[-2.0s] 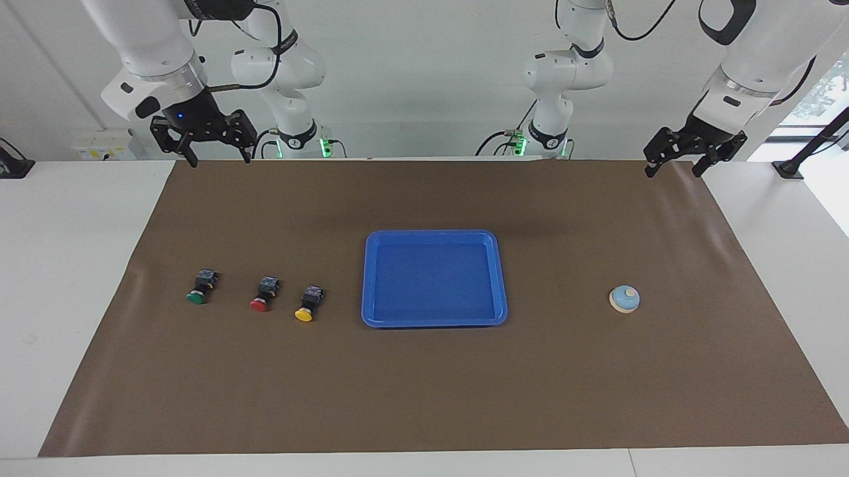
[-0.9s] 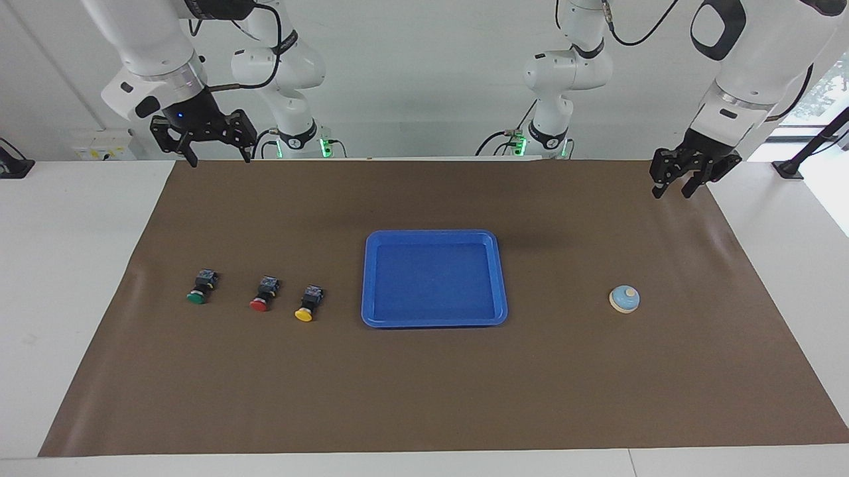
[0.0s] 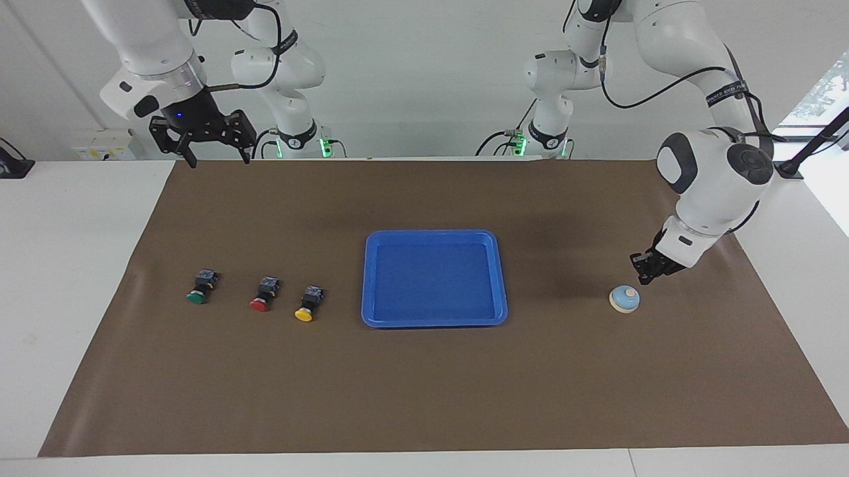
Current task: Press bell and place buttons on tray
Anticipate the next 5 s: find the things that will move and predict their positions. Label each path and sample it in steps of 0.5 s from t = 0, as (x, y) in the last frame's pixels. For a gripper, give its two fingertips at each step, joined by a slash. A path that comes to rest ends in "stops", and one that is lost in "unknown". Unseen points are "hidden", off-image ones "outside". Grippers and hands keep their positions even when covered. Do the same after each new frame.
robot's left gripper: (645, 282)/(645, 282) (642, 285)/(642, 285) (637, 292)/(637, 292) (634, 294)/(634, 294) (657, 253)/(668, 252) (663, 160)/(708, 158) (654, 168)/(698, 167) (649, 169)/(693, 168) (648, 167)/(691, 167) (649, 163)/(692, 163) (660, 127)/(707, 126)
robot's right gripper: (196, 163)/(246, 160) (196, 163)/(246, 160) (196, 163)/(246, 160) (197, 163)/(246, 160) (196, 162)/(246, 159) (196, 162)/(246, 158) (194, 163)/(244, 159) (185, 162)/(235, 160) (205, 194)/(252, 192) (260, 251)/(302, 254) (292, 288)/(331, 292)

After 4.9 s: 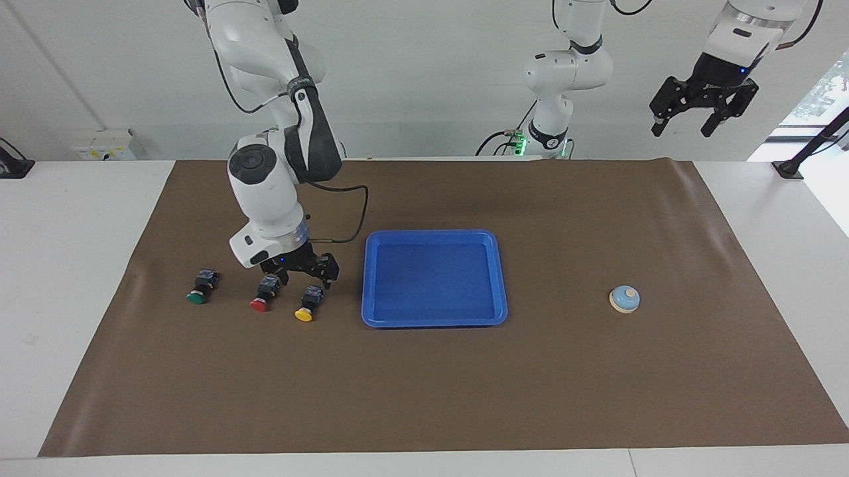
yellow push button: (309, 303) (309, 303) (309, 303) (309, 303) (310, 305) (336, 292) (382, 277) (397, 278) stops
robot's right gripper: (287, 282)/(326, 286) (294, 295)/(331, 301) (295, 297)/(330, 303) (297, 296)/(330, 303) (306, 300)/(321, 303) (313, 291)/(330, 294) (380, 268)/(397, 269) (391, 275)/(406, 276) (386, 271)/(415, 273) (323, 261)/(360, 269) (252, 271)/(289, 278)

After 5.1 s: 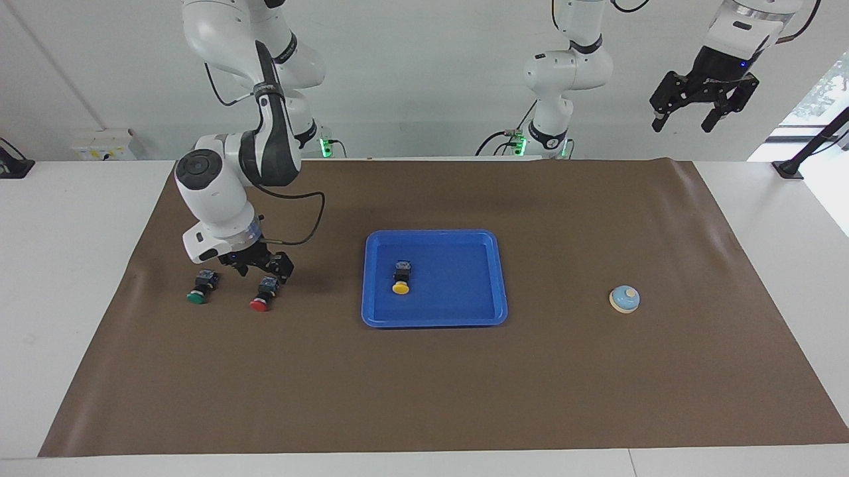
red push button: (264, 294) (264, 294) (264, 294) (265, 294) (277, 288) (335, 270) (424, 262) (437, 273) stops
robot's right gripper: (246, 274)/(283, 281) (243, 284)/(278, 290) (249, 291)/(282, 296) (261, 294)/(276, 296) (272, 286)/(289, 288) (368, 252)/(386, 253) (423, 264)/(439, 265) (435, 276)/(451, 277) (434, 273)/(458, 276) (378, 263)/(416, 271) (255, 261)/(295, 269)

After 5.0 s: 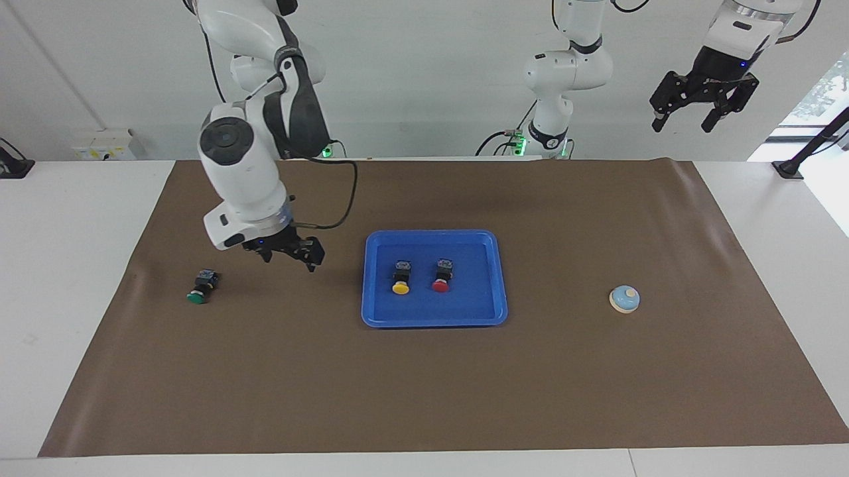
green push button: (202, 286) (202, 286) (202, 286) (202, 286) (204, 286) (214, 285) (287, 275) (379, 246) (443, 248) (469, 263) (473, 263)
robot's right gripper: (266, 260)/(306, 268) (193, 278)/(232, 281) (177, 276)/(214, 281) (184, 277)/(219, 282) (193, 278)/(215, 281) (204, 279)/(220, 281) (282, 263)/(300, 265) (380, 233)/(397, 234) (442, 236)/(458, 237) (461, 257)/(477, 257) (464, 257)/(478, 256)

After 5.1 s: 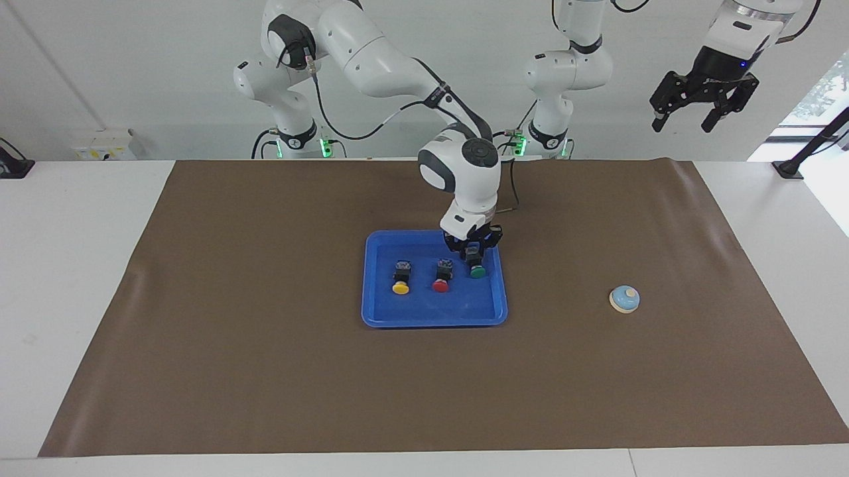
robot's left gripper: (659, 128)/(705, 127) (659, 128)/(705, 127) (652, 135)/(681, 134) (651, 208)/(651, 208) (646, 263)/(646, 263) (642, 277)/(643, 277) (638, 290)/(639, 290) (637, 298)/(637, 297) (638, 294)/(638, 293) (660, 238)/(666, 237) (651, 190)/(685, 186)
robot's right gripper: (462, 257)/(481, 255) (444, 251)/(480, 252) (370, 244)/(410, 252) (287, 211)/(332, 217) (203, 163)/(251, 164) (181, 149)/(231, 148) (176, 157)/(225, 155) stops

